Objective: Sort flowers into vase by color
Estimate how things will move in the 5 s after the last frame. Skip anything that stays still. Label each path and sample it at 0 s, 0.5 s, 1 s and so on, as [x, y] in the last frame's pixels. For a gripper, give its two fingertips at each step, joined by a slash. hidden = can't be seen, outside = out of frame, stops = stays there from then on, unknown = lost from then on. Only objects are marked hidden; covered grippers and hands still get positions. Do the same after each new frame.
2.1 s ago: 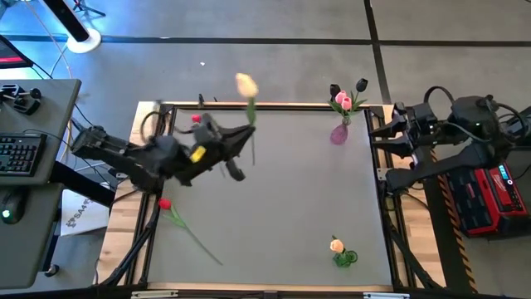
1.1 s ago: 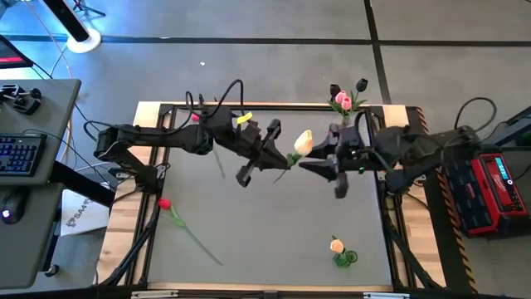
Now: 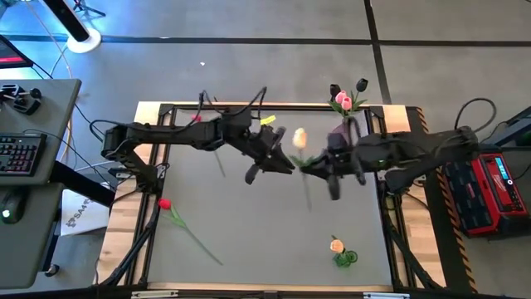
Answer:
pale peach tulip: [302, 162] [357, 173] [363, 208] [374, 231] [373, 233] [370, 230] [366, 226] [360, 222] [359, 232] [354, 231] [354, 231]
peach tulip: [339, 251] [339, 251] [339, 251] [339, 251] [340, 253] [343, 266] [345, 279] [350, 244] [344, 248] stops
robot's left gripper: [294, 169]/[293, 172] [286, 174]/[285, 178] [281, 169]/[281, 171] [283, 167]/[283, 169] [283, 168]/[282, 170] [283, 168]/[282, 170] [281, 164]/[280, 167] [279, 165]/[279, 167] [279, 161]/[278, 163] [271, 150]/[272, 153] [266, 138]/[268, 140]
robot's right gripper: [300, 168]/[300, 168] [352, 178]/[352, 178] [359, 213]/[359, 213] [366, 238]/[366, 238] [364, 241]/[364, 241] [367, 235]/[367, 235] [360, 235]/[360, 231] [356, 226]/[356, 223] [358, 239]/[359, 233] [374, 249]/[377, 240] [356, 181]/[359, 176]

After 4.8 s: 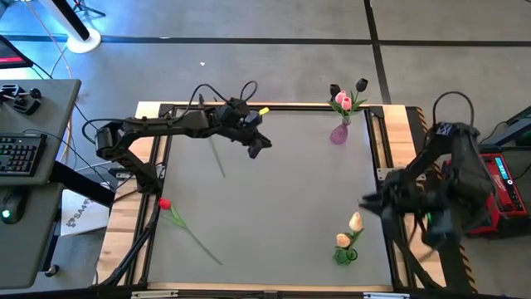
red tulip: [208, 142] [208, 142] [208, 142] [208, 142] [208, 142] [211, 142] [225, 143] [253, 144] [274, 149] [271, 168] [269, 179]
robot's left gripper: [270, 143]/[271, 145] [255, 133]/[259, 135] [227, 124]/[237, 125] [212, 134]/[221, 132] [204, 141]/[213, 138] [209, 142]/[211, 141] [229, 133]/[229, 133] [268, 133]/[268, 133] [273, 161]/[273, 161] [269, 180]/[269, 180] [265, 197]/[265, 197]
robot's right gripper: [360, 205]/[362, 200] [358, 175]/[361, 170] [357, 160]/[359, 155] [355, 158]/[358, 152] [355, 156]/[358, 150] [354, 155]/[357, 150] [351, 150]/[354, 144] [340, 157]/[342, 150] [302, 174]/[303, 167] [290, 194]/[293, 187] [286, 195]/[288, 190]

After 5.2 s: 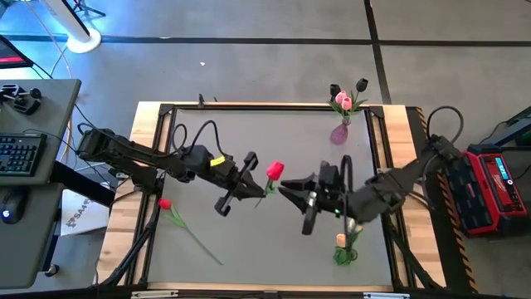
robot's right gripper: [279, 187]/[281, 183] [270, 190]/[271, 185] [272, 181]/[272, 180] [276, 179]/[276, 179] [272, 184]/[274, 180] [275, 177]/[276, 176] [282, 180]/[282, 180] [276, 174]/[280, 169] [278, 183]/[285, 171] [282, 188]/[288, 176] [269, 185]/[275, 174]

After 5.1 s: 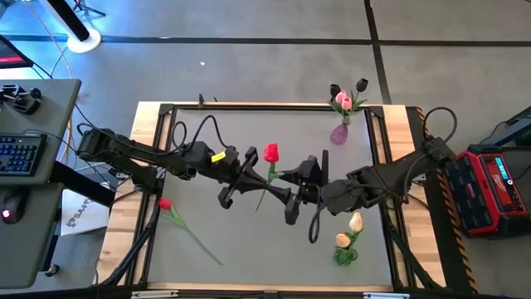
red tulip: [270, 173] [270, 171] [280, 171] [318, 172] [346, 186] [356, 207] [365, 229] [360, 245] [355, 250] stops
robot's left gripper: [270, 185]/[270, 185] [271, 183]/[271, 183] [272, 194]/[270, 198] [273, 191]/[272, 196] [271, 182]/[271, 186] [270, 175]/[271, 179] [271, 171]/[271, 175] [269, 169]/[271, 172] [254, 182]/[256, 183] [209, 203]/[212, 203] [204, 218]/[208, 218]
robot's right gripper: [267, 185]/[273, 174] [262, 181]/[265, 177] [274, 176]/[274, 176] [310, 173]/[310, 173] [355, 192]/[355, 192] [369, 228]/[369, 228] [364, 237]/[364, 237] [362, 249]/[362, 241] [371, 238]/[370, 225] [370, 215]/[368, 202] [363, 210]/[363, 197]

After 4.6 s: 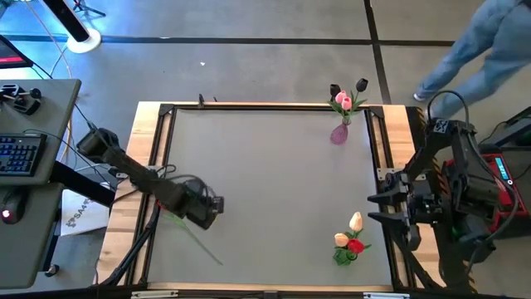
red tulip: [183, 226] [183, 226] [183, 226] [183, 226] [183, 226] [184, 225] [184, 225] [192, 218] [212, 203] [232, 187] [248, 185]
robot's left gripper: [207, 205]/[210, 205] [200, 224]/[203, 225] [190, 231]/[190, 235] [188, 223]/[185, 231] [190, 224]/[187, 230] [190, 227]/[185, 233] [187, 224]/[184, 228] [189, 220]/[189, 220] [213, 209]/[213, 209] [234, 190]/[234, 190] [252, 191]/[252, 191]
robot's right gripper: [368, 213]/[367, 199] [363, 212]/[363, 199] [361, 210]/[361, 198] [355, 218]/[356, 207] [348, 221]/[350, 210] [342, 214]/[345, 204] [342, 216]/[344, 207] [339, 217]/[342, 207] [336, 214]/[339, 205] [333, 205]/[336, 197] [318, 199]/[321, 189]

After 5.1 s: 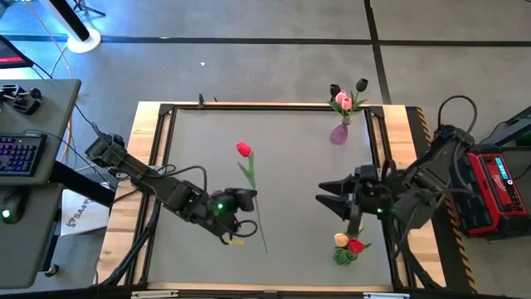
red tulip: [251, 185] [267, 189] [273, 189] [273, 191] [276, 189] [286, 186] [314, 184] [349, 191] [373, 211] [381, 226] [373, 228]
robot's left gripper: [256, 191]/[256, 191] [272, 198]/[272, 198] [279, 200]/[279, 200] [278, 196]/[278, 196] [280, 205]/[279, 206] [279, 205]/[279, 215] [282, 200]/[283, 209] [278, 193]/[281, 201] [275, 191]/[278, 198] [275, 188]/[279, 195] [275, 187]/[279, 193]
robot's right gripper: [316, 196]/[319, 186] [298, 194]/[302, 185] [275, 185]/[279, 179] [271, 184]/[271, 183] [272, 187]/[272, 187] [284, 187]/[284, 187] [309, 180]/[309, 180] [347, 191]/[347, 191] [374, 210]/[374, 210] [376, 227]/[376, 227] [373, 226]/[373, 226]

